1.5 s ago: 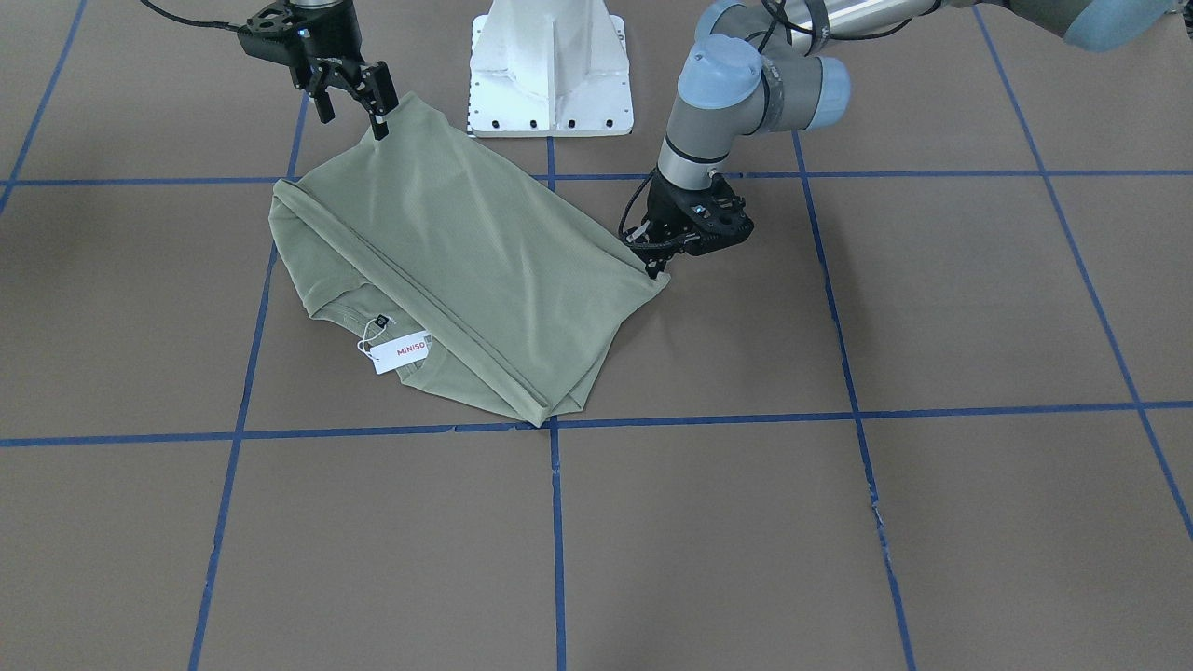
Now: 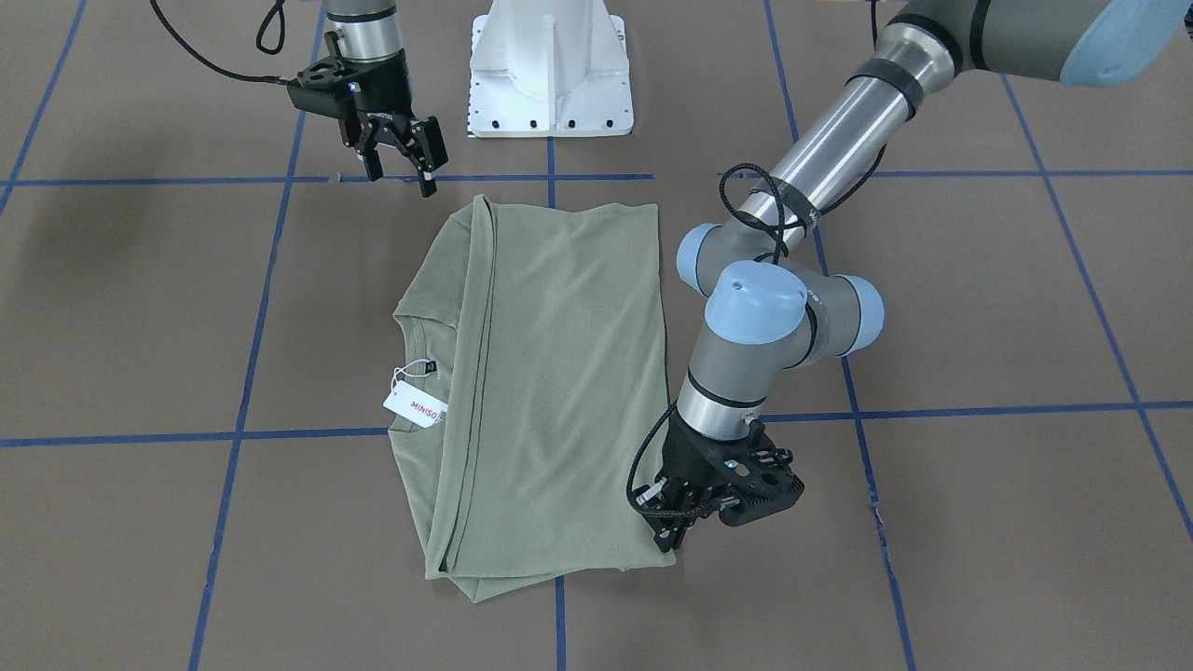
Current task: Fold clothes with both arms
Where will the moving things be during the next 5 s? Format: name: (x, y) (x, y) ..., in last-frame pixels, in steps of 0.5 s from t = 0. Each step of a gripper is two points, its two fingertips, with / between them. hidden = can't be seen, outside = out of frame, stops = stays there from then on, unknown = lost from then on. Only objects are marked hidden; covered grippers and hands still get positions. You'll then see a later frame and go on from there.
robot's left gripper: (667, 549)/(664, 550) (696, 472)/(656, 480) (709, 450)/(670, 456) stops
robot's right gripper: (435, 201)/(386, 186) (478, 210)/(422, 199) (488, 190)/(431, 189) (489, 190)/(450, 198) (492, 196)/(457, 204) (494, 201)/(470, 206) (481, 202)/(480, 202) (449, 207)/(449, 207) (426, 202)/(425, 203) (424, 194)/(413, 196) (460, 187)/(404, 189)

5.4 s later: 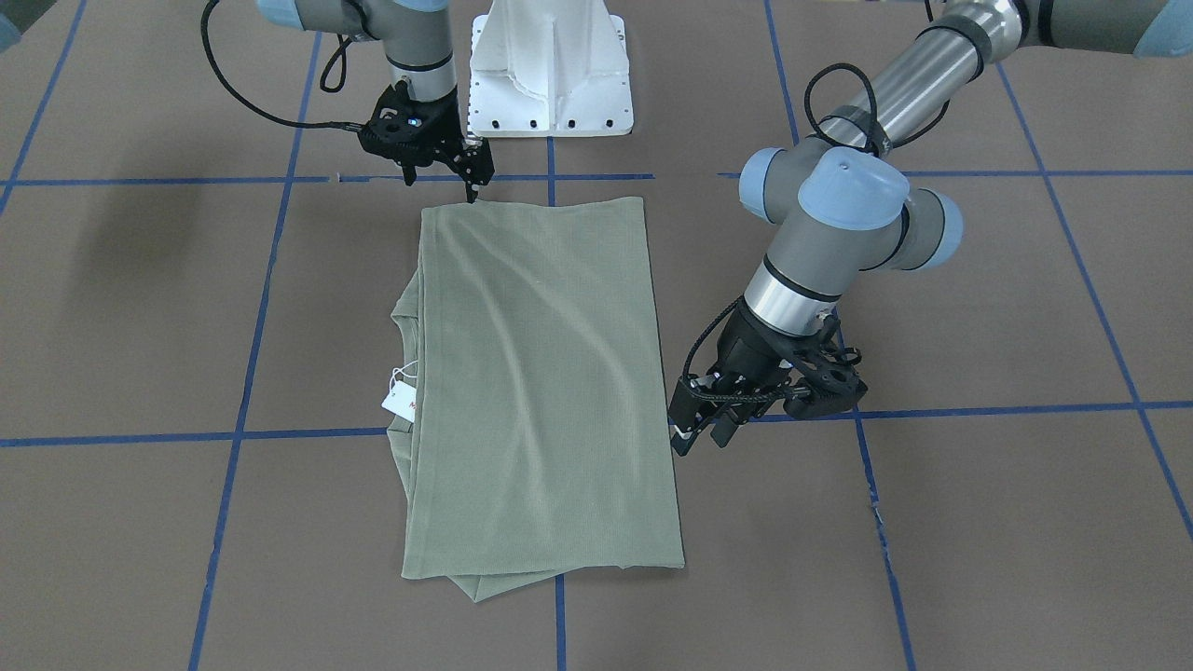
robot's left gripper: (716, 446)/(678, 453) (722, 446)/(685, 453) (723, 446)/(686, 454) (721, 444)/(684, 451) (721, 443)/(683, 450) (720, 443)/(683, 450) (720, 377)/(689, 385) (656, 251)/(632, 262) (635, 191)/(612, 205) (632, 183)/(611, 196) (635, 196)/(614, 208)
robot's right gripper: (471, 200)/(415, 185) (464, 219)/(423, 195) (473, 239)/(434, 215) (476, 240)/(440, 217) (468, 234)/(446, 219) (460, 227)/(458, 225) (454, 217)/(452, 215) (455, 207)/(452, 205) stops

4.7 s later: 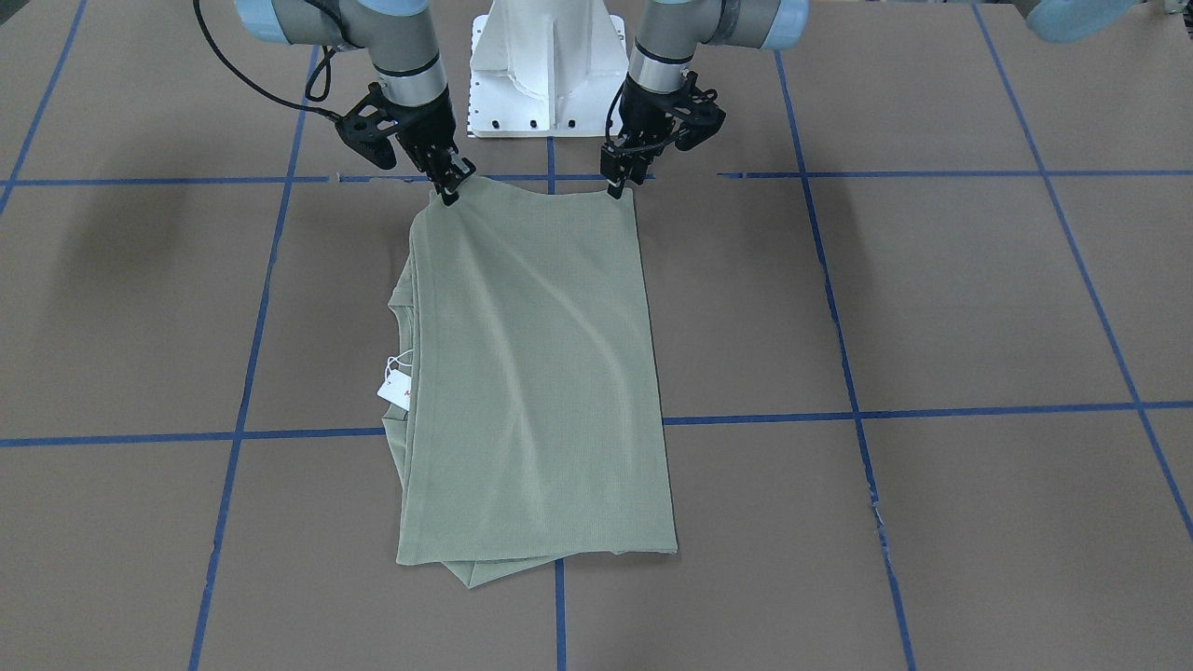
olive green shirt with tag: (529, 376) (529, 376) (529, 375) (532, 350) (534, 326) (536, 309) (537, 299) (540, 318) (542, 341) (543, 354) (539, 354)
robot's left gripper: (634, 189)/(613, 202) (635, 196)/(614, 208) (629, 194)/(611, 204) (621, 201)/(620, 201) (607, 148)/(606, 148) (596, 79)/(595, 79) (607, 120)/(606, 121) (645, 267)/(644, 267) (661, 349)/(659, 350) (699, 418)/(682, 425) (740, 411)/(714, 417)
robot's right gripper: (451, 203)/(448, 201) (451, 202)/(448, 200) (452, 200)/(449, 198) (453, 200)/(450, 198) (462, 180)/(460, 178) (458, 116)/(456, 115) (460, 162)/(458, 161) (452, 280)/(450, 278) (453, 360)/(450, 357) (434, 435)/(405, 420) (318, 465)/(256, 442)

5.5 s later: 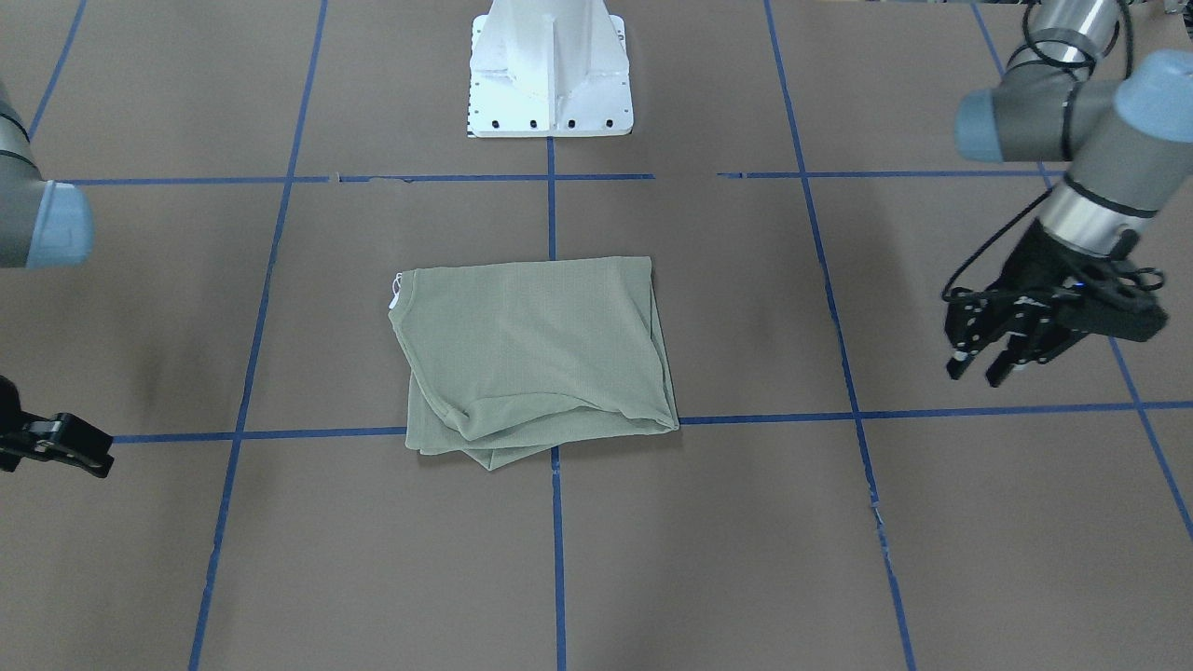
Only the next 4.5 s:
robot's left gripper: (966, 385)/(931, 379) outside/(1191, 343) outside outside outside outside outside outside outside outside
robot's right gripper: (113, 468)/(32, 461) outside outside outside outside outside outside outside outside outside

